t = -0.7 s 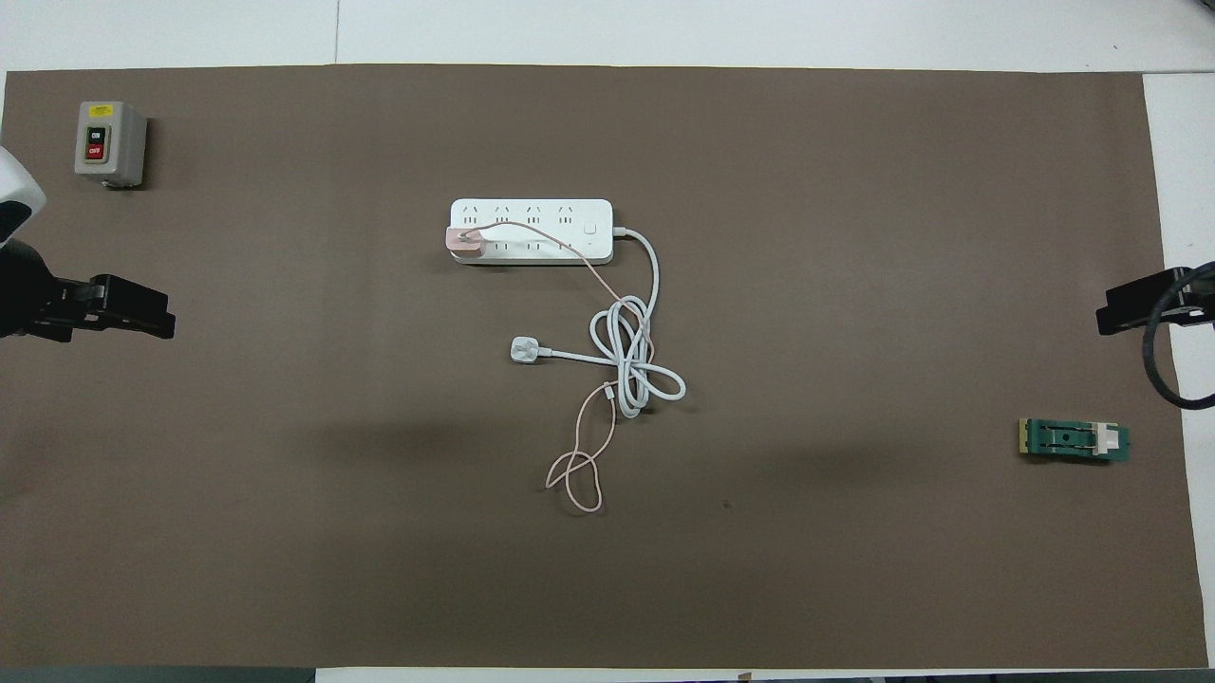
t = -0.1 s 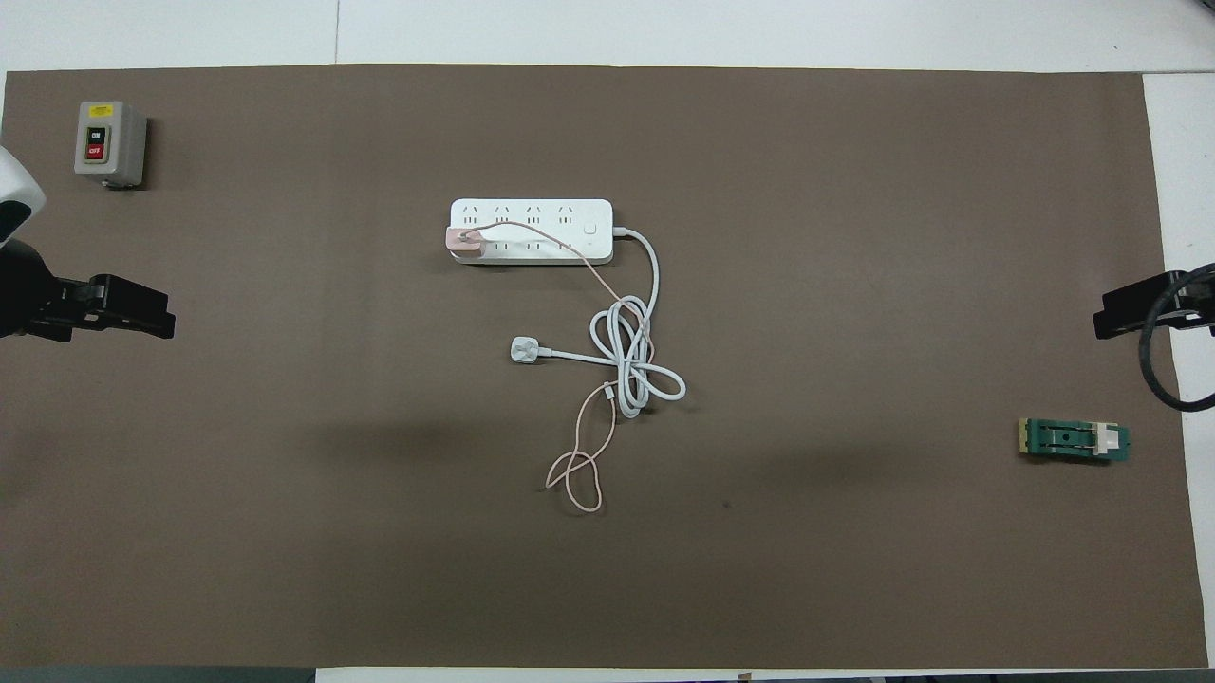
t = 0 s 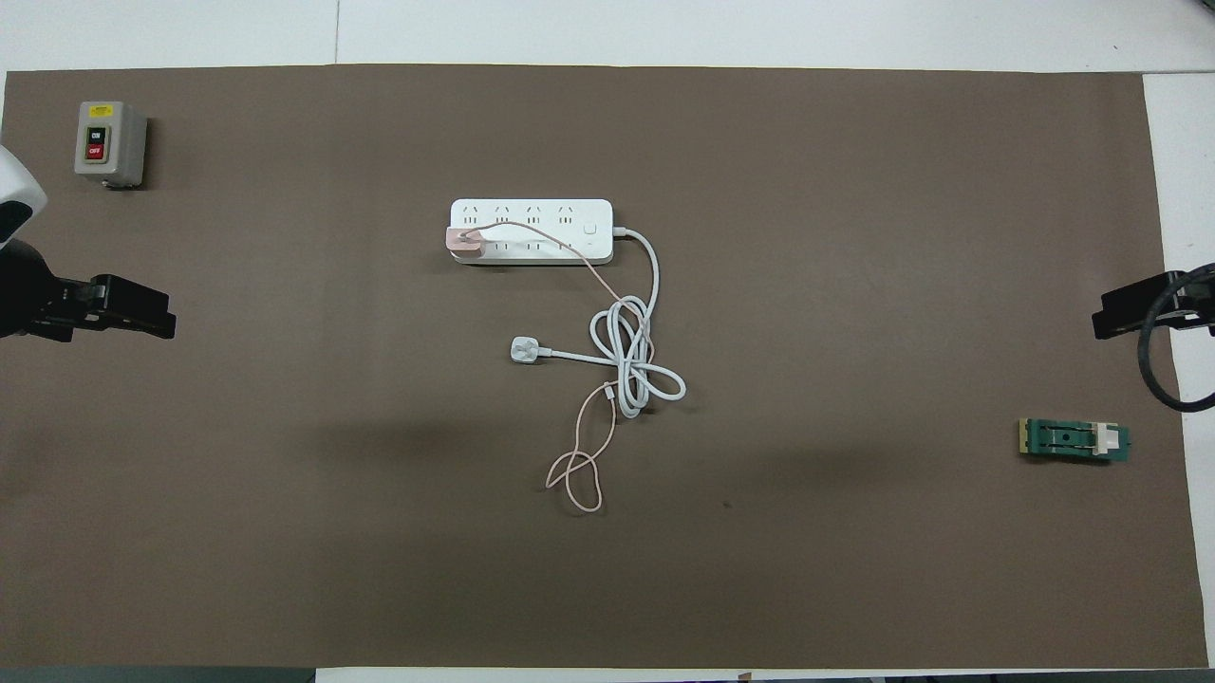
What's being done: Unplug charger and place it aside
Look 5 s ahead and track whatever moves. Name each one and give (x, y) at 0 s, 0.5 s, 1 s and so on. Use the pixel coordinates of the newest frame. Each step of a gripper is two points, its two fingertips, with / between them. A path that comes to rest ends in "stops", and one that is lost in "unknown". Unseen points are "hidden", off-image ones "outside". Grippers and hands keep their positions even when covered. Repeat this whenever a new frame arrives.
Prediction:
robot's left gripper: (164, 326)/(67, 330) (165, 331)/(68, 336) (158, 333)/(61, 339) (187, 306)/(96, 326) (321, 202)/(260, 254) (408, 159)/(384, 226) (442, 194)/(435, 258) (457, 217)/(451, 281) (467, 232)/(466, 270) (467, 233)/(467, 263) (467, 234)/(467, 255)
robot's right gripper: (1212, 317)/(1104, 321) (1209, 329)/(1102, 332) (1136, 333)/(1036, 317) (903, 323)/(836, 269) (745, 296)/(713, 226) (649, 273)/(636, 205) (607, 271)/(598, 208) (591, 268)/(581, 205) (595, 260)/(586, 198) stops

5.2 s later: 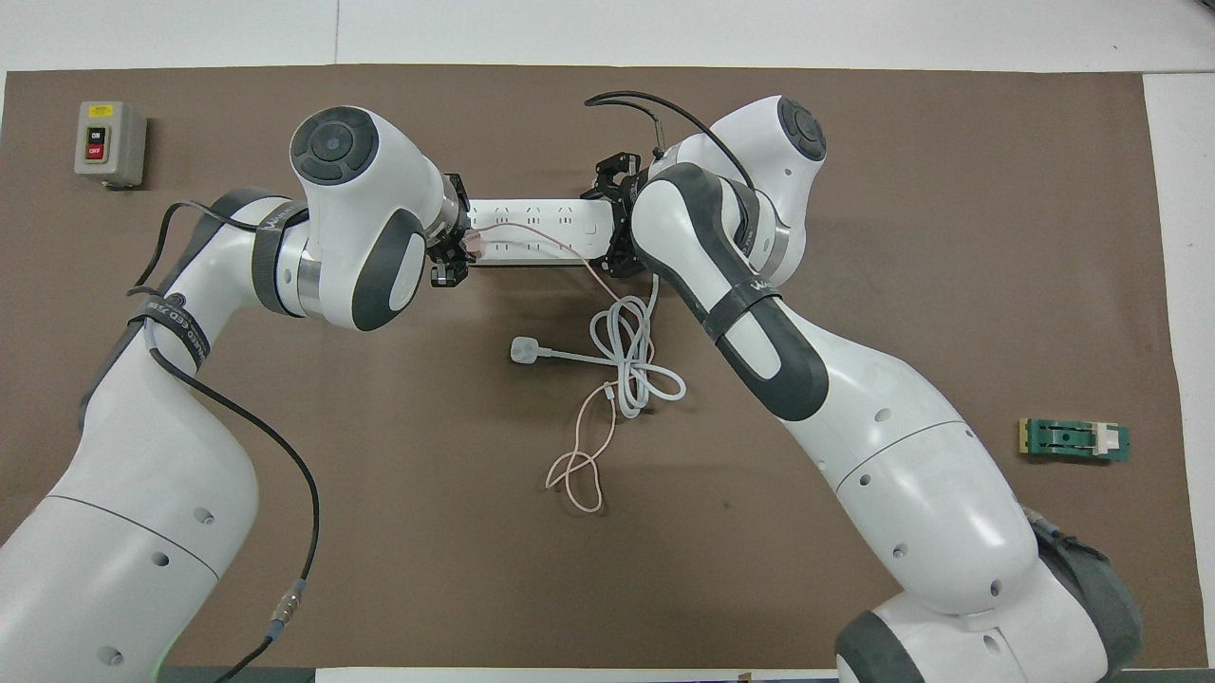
pink charger with thin cable: (463, 239) (454, 235) (367, 229) (198, 258) (143, 291) (224, 297) (237, 298) stops
white coiled power cord: (623, 345) (621, 345) (588, 339) (581, 333) stops
robot's left gripper: (467, 234)/(467, 255) (454, 225)/(453, 247) (318, 221)/(310, 246) (138, 262)/(123, 283) (175, 287)/(158, 310) (153, 256)/(95, 311) (120, 267)/(38, 302) (119, 311)/(24, 329) (137, 315)/(41, 321) stops
robot's right gripper: (594, 259)/(586, 200) (594, 259)/(586, 200) (594, 258)/(586, 200) (623, 234)/(613, 164) (824, 238)/(779, 157) (1074, 236)/(984, 192) outside/(1120, 248) outside/(1132, 315) stops

